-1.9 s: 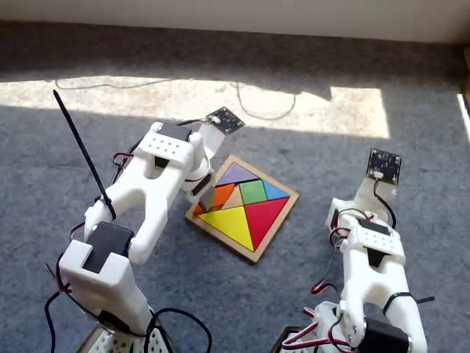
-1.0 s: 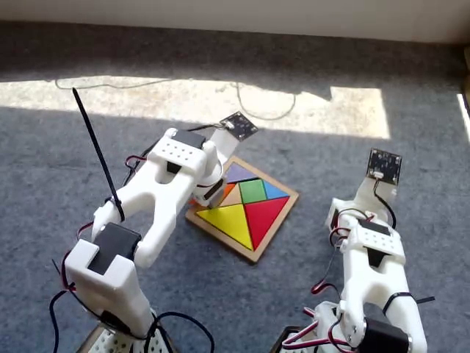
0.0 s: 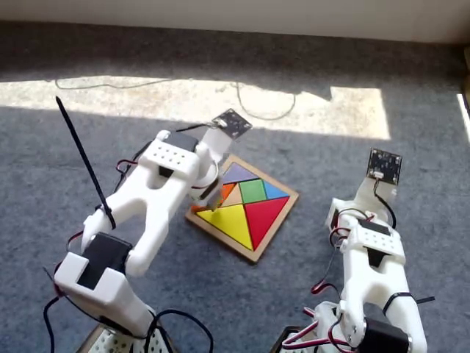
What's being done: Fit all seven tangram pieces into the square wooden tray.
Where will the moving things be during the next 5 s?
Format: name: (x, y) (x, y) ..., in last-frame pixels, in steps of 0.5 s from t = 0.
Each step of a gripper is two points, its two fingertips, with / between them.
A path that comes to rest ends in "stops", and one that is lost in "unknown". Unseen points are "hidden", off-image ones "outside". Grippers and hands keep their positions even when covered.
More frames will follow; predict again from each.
orange parallelogram tangram piece: (213, 197) (215, 193) (211, 200) (209, 199) (209, 200) (210, 197) (213, 187) (214, 184) (209, 201) stops
left gripper: (207, 207)/(213, 211) (216, 192)/(222, 196) (214, 201)/(220, 205) (209, 199)/(214, 202) (209, 201)/(214, 205) (206, 200)/(211, 203) (198, 194)/(204, 194) (194, 193)/(200, 191) (194, 186)/(200, 187) (197, 198)/(203, 201) (203, 213)/(209, 215)

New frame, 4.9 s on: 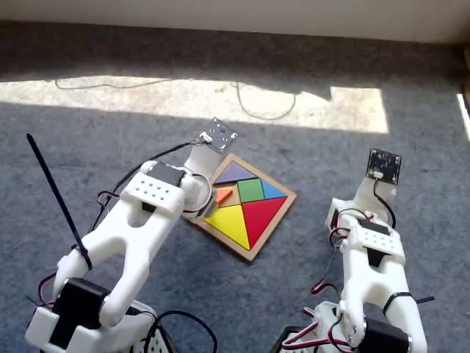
left gripper: (202, 215)/(208, 218) (209, 204)/(215, 206) (201, 195)/(208, 196) (208, 201)/(214, 204) (212, 199)/(218, 201) (201, 197)/(207, 199) (197, 195)/(204, 197) (189, 200)/(196, 201) (177, 201)/(184, 202) (165, 201)/(172, 203) (142, 202)/(149, 202)
right gripper: (339, 227)/(346, 228) (339, 227)/(346, 228) (339, 227)/(346, 228) (339, 227)/(346, 228) (339, 227)/(346, 228) (339, 227)/(346, 228) (339, 227)/(346, 228) (339, 224)/(346, 226) (339, 214)/(345, 214) (339, 204)/(345, 203) (308, 194)/(314, 191)

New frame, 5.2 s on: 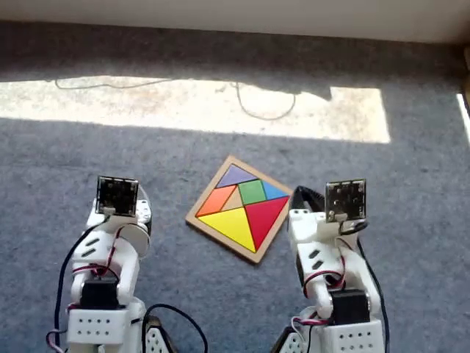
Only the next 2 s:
left gripper: (132, 202)/(140, 202) (130, 221)/(137, 221) (130, 253)/(138, 253) stops
right gripper: (296, 190)/(301, 187) (300, 221)/(305, 218) (311, 252)/(317, 251) stops

